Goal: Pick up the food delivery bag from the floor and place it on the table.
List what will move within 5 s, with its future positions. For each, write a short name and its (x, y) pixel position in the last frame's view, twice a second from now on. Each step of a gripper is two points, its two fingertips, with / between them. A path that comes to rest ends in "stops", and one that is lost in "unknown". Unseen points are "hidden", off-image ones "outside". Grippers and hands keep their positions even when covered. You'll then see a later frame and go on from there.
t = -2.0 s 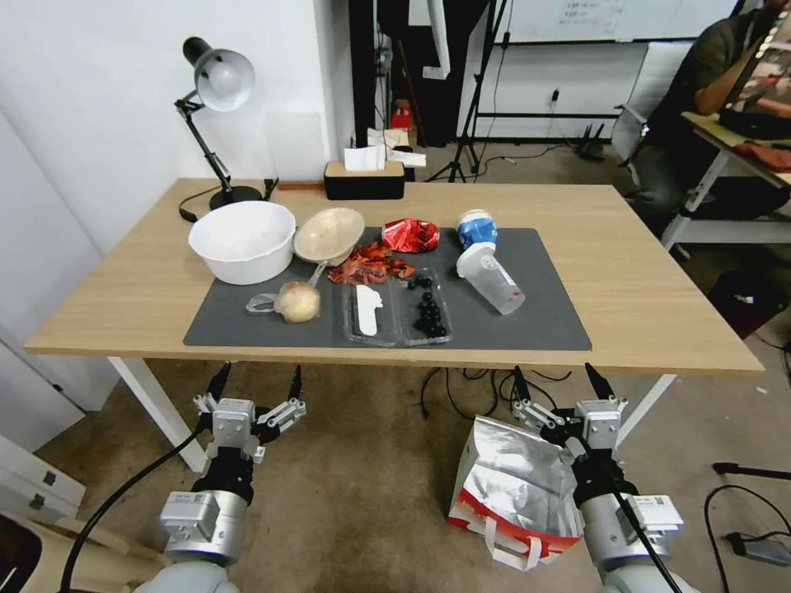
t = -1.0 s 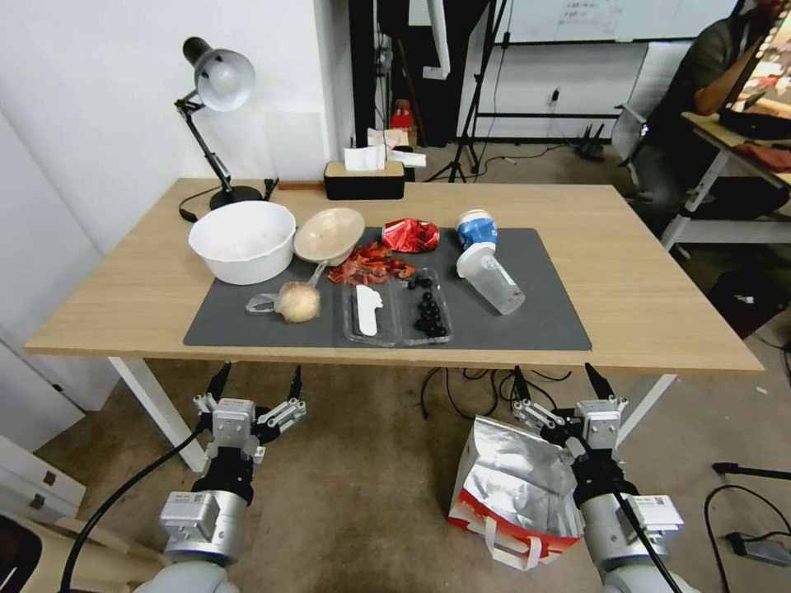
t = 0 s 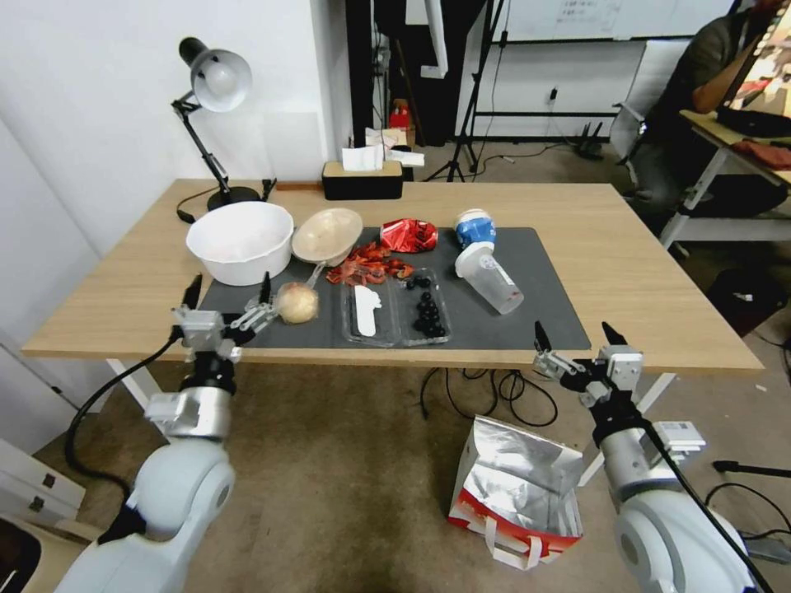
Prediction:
red and white foil-lined delivery bag: (515, 490) (515, 490) (515, 490) (515, 490) (515, 490) (516, 490) (519, 486) (520, 483) (521, 480) (523, 477) (525, 473)
robot's left gripper: (206, 276)/(270, 275) (200, 313)/(266, 314) (208, 343)/(272, 343) (200, 343)/(265, 342) (201, 340)/(267, 340) (205, 342)/(270, 343) (209, 347)/(274, 348) (212, 350)/(276, 351) (215, 353)/(278, 354) (215, 356)/(279, 358) (218, 359)/(281, 361)
robot's right gripper: (602, 322)/(537, 322) (593, 340)/(530, 341) (582, 360)/(521, 364) (582, 362)/(521, 366) (579, 364)/(519, 367) (575, 364)/(515, 367) (574, 363)/(514, 368) (567, 371)/(509, 378) (567, 373)/(509, 381) (568, 376)/(510, 383) (570, 382)/(512, 389)

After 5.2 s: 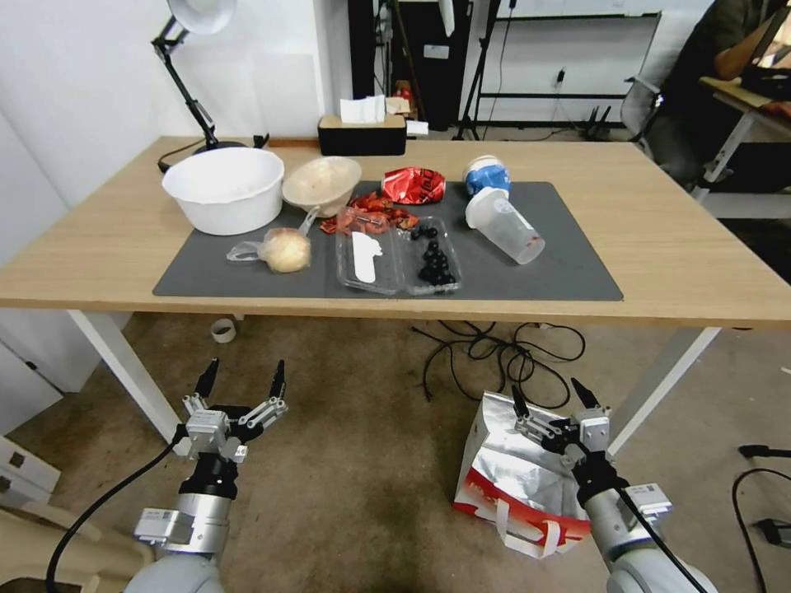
red and white foil-lined delivery bag: (525, 472) (527, 469) (530, 465) (533, 462) (537, 458) (540, 454) (544, 451) (548, 447) (552, 443) (556, 439) (560, 434)

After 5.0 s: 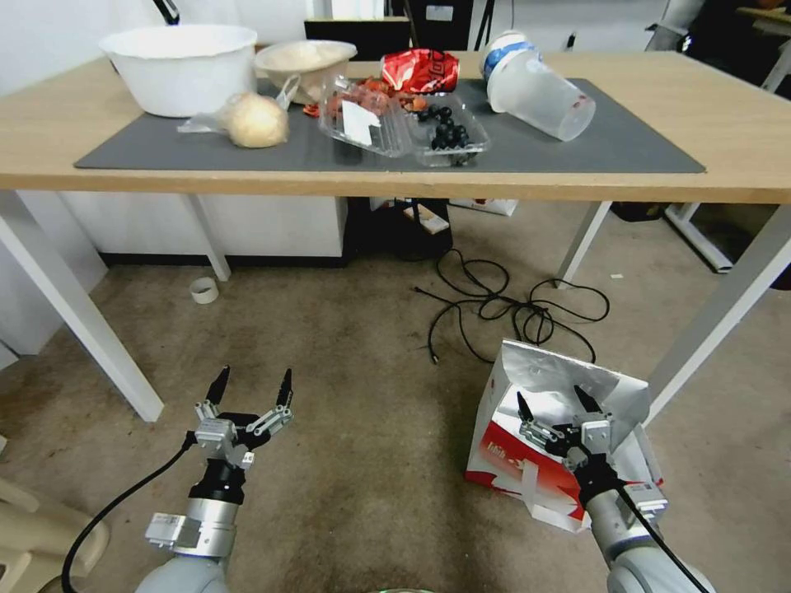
red and white foil-lined delivery bag: (560, 434) (564, 427) (564, 427) (563, 427) (563, 427) (565, 427) (564, 431) (567, 431) (566, 430) (532, 429) (490, 438)
robot's left gripper: (229, 368)/(288, 371) (229, 368)/(288, 371) (230, 364)/(290, 369) (233, 360)/(294, 366) (249, 363)/(307, 370) (246, 368)/(305, 374) (243, 367)/(302, 373) (244, 365)/(304, 372) (241, 362)/(302, 369) (238, 359)/(300, 366) (234, 352)/(296, 358)
robot's right gripper: (573, 387)/(517, 393) (572, 387)/(517, 393) (576, 370)/(519, 378) (565, 309)/(523, 343) (561, 319)/(537, 358) (544, 338)/(526, 376) (542, 349)/(527, 380) (546, 358)/(540, 369) (547, 360)/(546, 360) (523, 348)/(523, 348) (475, 349)/(474, 349)

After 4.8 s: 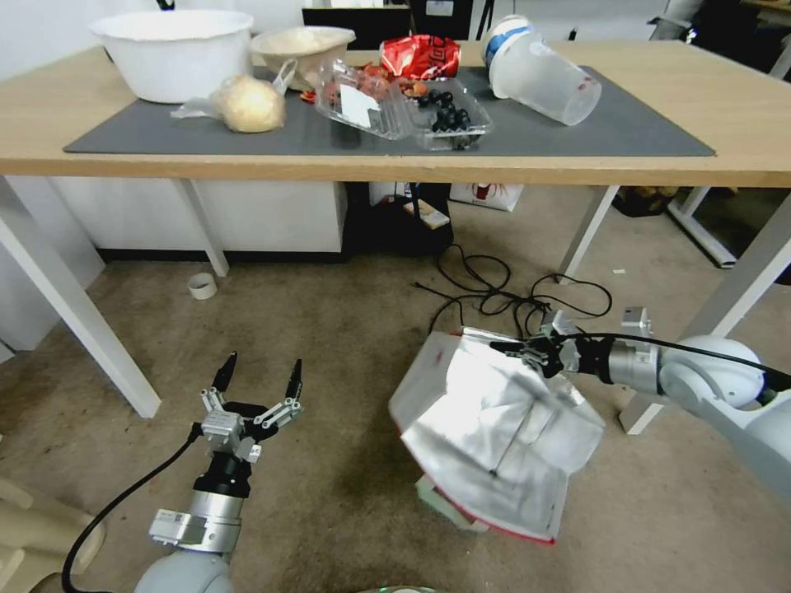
red and white foil-lined delivery bag: (498, 432) (477, 446) (473, 442) (473, 452) (475, 456) stops
robot's left gripper: (237, 355)/(299, 362) (231, 348)/(293, 355) (230, 346)/(292, 352) (235, 340)/(296, 348) (237, 334)/(300, 343) (239, 338)/(301, 348) (241, 337)/(303, 347) (242, 333)/(302, 343) stops
robot's right gripper: (495, 346)/(495, 346) (465, 349)/(465, 349) (458, 342)/(458, 342) (456, 351)/(456, 351) stops

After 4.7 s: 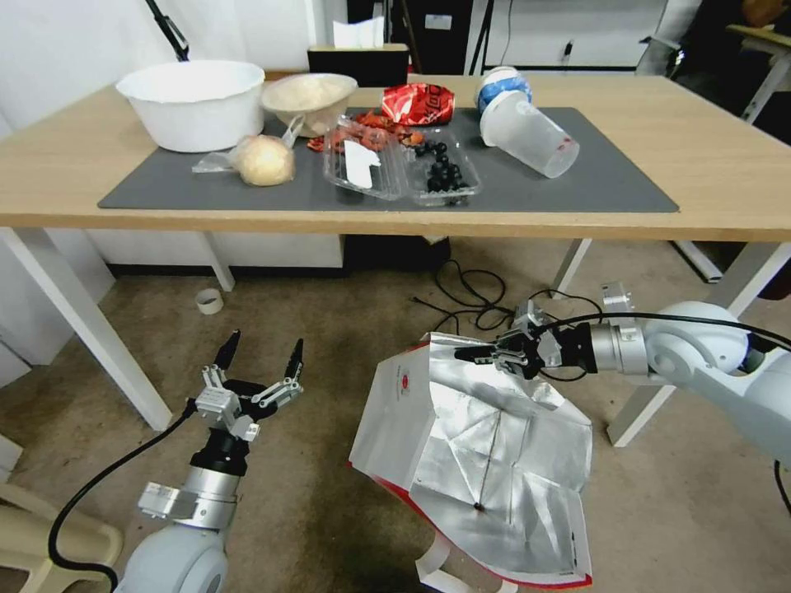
red and white foil-lined delivery bag: (476, 460) (479, 462) (481, 465) (481, 470) (479, 475) (479, 480) stops
robot's right gripper: (458, 357)/(458, 357) (459, 356)/(459, 356) (461, 361)/(461, 361) (458, 368)/(458, 369) (457, 369)/(457, 369) (456, 372)/(456, 372) (460, 376)/(460, 376) stops

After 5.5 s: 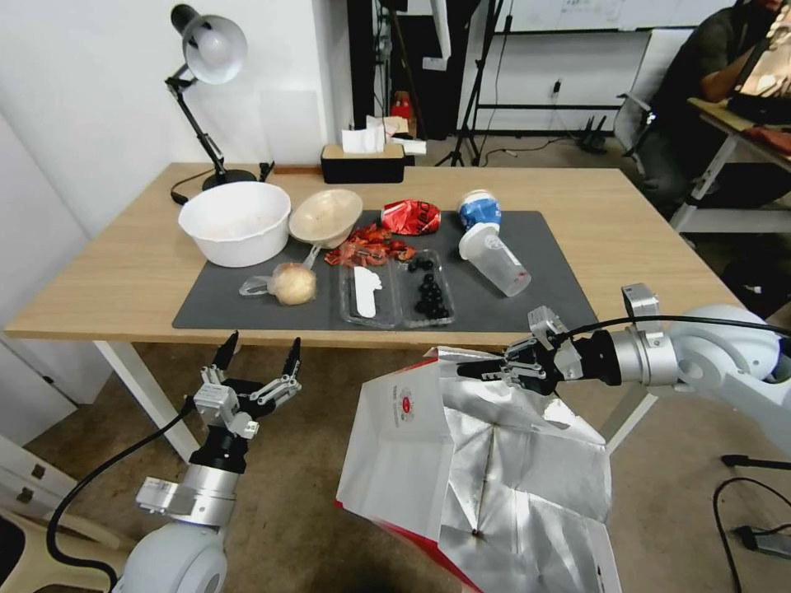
red and white foil-lined delivery bag: (481, 482) (480, 483) (480, 485) (480, 487) (481, 489) (474, 437) (467, 385) (461, 320) (469, 242) (542, 184) (615, 126)
robot's right gripper: (462, 373)/(462, 373) (461, 374)/(461, 374) (461, 375)/(461, 375) (460, 378)/(460, 378) (460, 379)/(460, 379) (462, 364)/(462, 364) (475, 266)/(475, 266) (481, 200)/(481, 200) (527, 74)/(526, 74) outside (702, 33)/(701, 33)

